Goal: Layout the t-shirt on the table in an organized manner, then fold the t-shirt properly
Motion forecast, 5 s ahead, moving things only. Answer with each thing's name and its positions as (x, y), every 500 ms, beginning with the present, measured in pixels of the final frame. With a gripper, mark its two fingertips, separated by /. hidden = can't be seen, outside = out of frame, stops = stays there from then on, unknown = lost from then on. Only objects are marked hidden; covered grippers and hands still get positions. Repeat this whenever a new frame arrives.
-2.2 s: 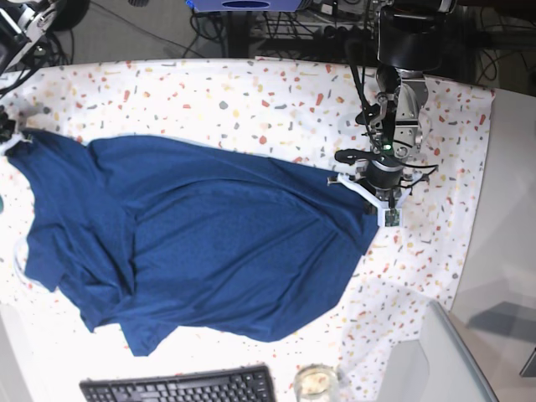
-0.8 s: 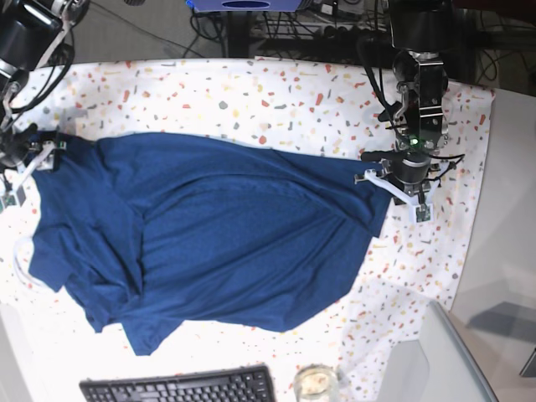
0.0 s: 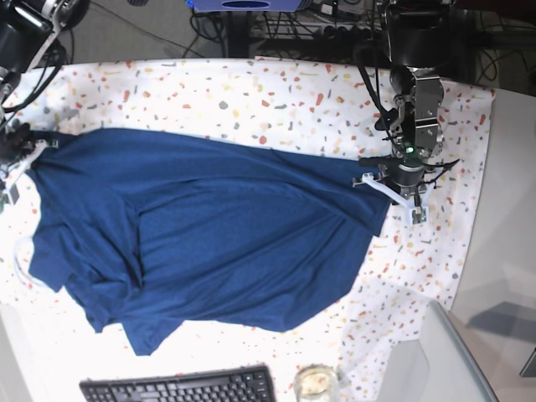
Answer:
robot's left gripper: (394, 200)/(394, 200) (397, 200)/(397, 200) (399, 200)/(399, 200) (401, 199)/(401, 199) (401, 199)/(401, 199) (412, 199)/(412, 199) (418, 158)/(418, 158) (418, 156)/(388, 171) (397, 176)/(371, 194) (380, 178)/(379, 178) (385, 173)/(384, 174)
robot's right gripper: (35, 170)/(34, 170) (48, 182)/(47, 182) (41, 191)/(40, 191) (41, 204)/(40, 204) (51, 209)/(50, 210) (34, 225)/(22, 227) (3, 181)/outside (6, 164)/outside (6, 159)/outside (21, 153)/(4, 129) (27, 174)/(15, 149)

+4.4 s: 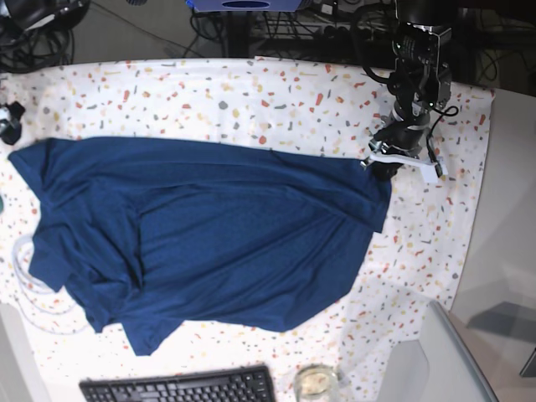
dark blue t-shirt: (198, 234) (198, 233) (198, 232) (200, 229) (201, 227) (202, 226) (202, 233) (213, 197) (218, 182) stops
robot's left gripper: (380, 178)/(378, 178) (385, 173)/(384, 174) (389, 173)/(388, 174) (411, 176)/(410, 177) (404, 127)/(403, 128) (417, 199)/(416, 200) (419, 180)/(418, 180) (413, 107)/(412, 108) (418, 106)/(417, 107) (421, 114)/(419, 115) (420, 112)/(419, 113)
robot's right gripper: (13, 146)/outside (26, 170)/(14, 145) (23, 156)/(22, 156) outside (15, 152)/(15, 152) outside outside (18, 133)/(18, 133) (27, 111)/(26, 111) (30, 107)/(30, 107) (29, 107)/(28, 107)

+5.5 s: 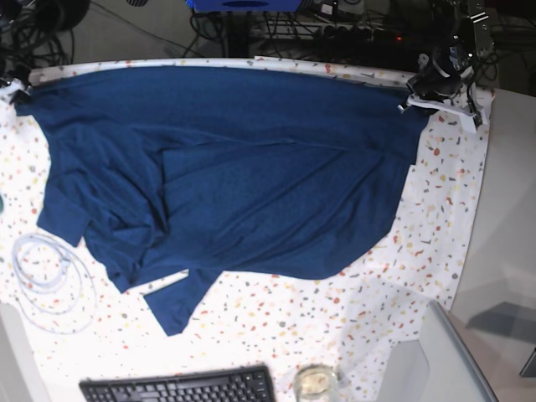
robot's left gripper: (425, 109)/(418, 113) (458, 94)/(440, 110) (490, 109)/(484, 116) (482, 92)/(482, 92) (481, 90)/(481, 90) (480, 90)/(480, 90) (481, 90)/(481, 90) (480, 90)/(480, 90) (477, 85)/(477, 85) (478, 90)/(478, 91) (478, 90)/(478, 90)
robot's right gripper: (22, 103)/(9, 93) (4, 107)/outside (34, 189)/(7, 185) (139, 226)/(110, 239) (189, 224)/(162, 238) (170, 232)/(169, 232) (178, 236)/(147, 247) (161, 236)/(161, 236) (175, 217)/(174, 217) (194, 154)/(193, 155) (168, 162)/(141, 175)

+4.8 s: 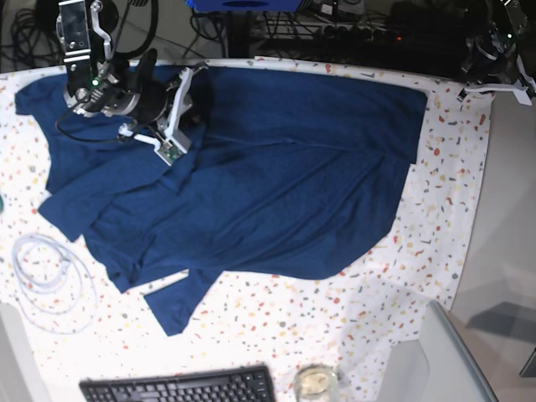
robot's left gripper: (478, 91)/(478, 91) (479, 90)/(479, 90) (478, 89)/(478, 89) (478, 89)/(478, 89) (478, 89)/(478, 89) (500, 82)/(500, 82) outside outside (534, 68)/(534, 69) (531, 71)/(531, 71) (522, 76)/(522, 76)
robot's right gripper: (206, 123)/(195, 131) (69, 246)/(47, 242) (59, 235)/(41, 223) (36, 231)/(18, 218) (50, 225)/(32, 211) (47, 230)/(46, 230) (199, 157)/(198, 158) (336, 128)/(335, 129) (393, 140)/(392, 141) (411, 162)/(410, 163) (417, 146)/(416, 147)

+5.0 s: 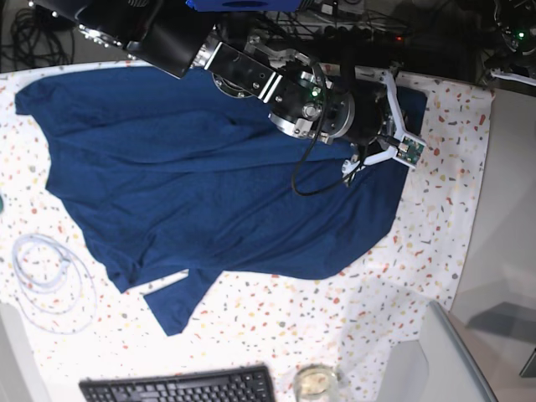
robot's left gripper: (522, 76)/(522, 76) (522, 76)/(522, 76) (509, 87)/(509, 87) (443, 127)/(443, 127) (394, 128)/(394, 128) (424, 114)/(424, 114) (431, 120)/(431, 120) (432, 120)/(431, 120) stops
robot's right gripper: (417, 146)/(416, 147) (418, 139)/(401, 169) (256, 243)/(253, 244) (86, 253)/(75, 252) (97, 266)/(75, 263) (113, 260)/(92, 256) (93, 253)/(91, 253) (96, 245)/(96, 245) (99, 270)/(68, 262) (108, 259)/(88, 252) (91, 264)/(89, 264)

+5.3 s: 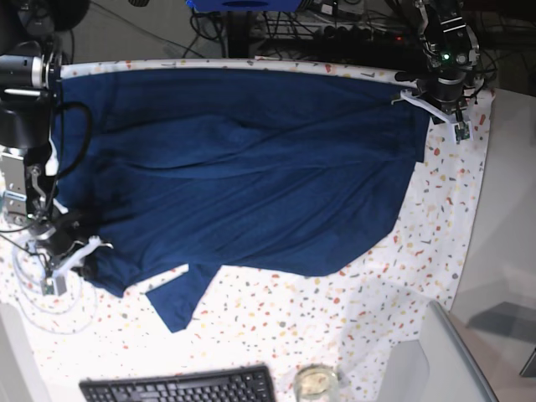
dark blue t-shirt: (220, 173) (221, 173) (221, 173) (221, 173) (216, 173) (213, 173) (213, 173) (213, 173) (213, 172) (210, 167) (208, 162)
robot's left gripper: (435, 121)/(435, 121) (435, 121)/(435, 121) (433, 123)/(432, 123) (406, 150)/(406, 150) (403, 141)/(403, 141) (411, 180)/(411, 180) (402, 254)/(374, 256) (381, 243)/(352, 243) (372, 239)/(371, 239) (360, 205)/(359, 205) (346, 168)/(344, 167)
robot's right gripper: (90, 278)/(88, 277) (106, 258)/(104, 259) (45, 241)/(41, 240) (66, 198)/(66, 198) (42, 184)/(41, 184) (31, 206)/(31, 206) (36, 199)/(35, 199) stops

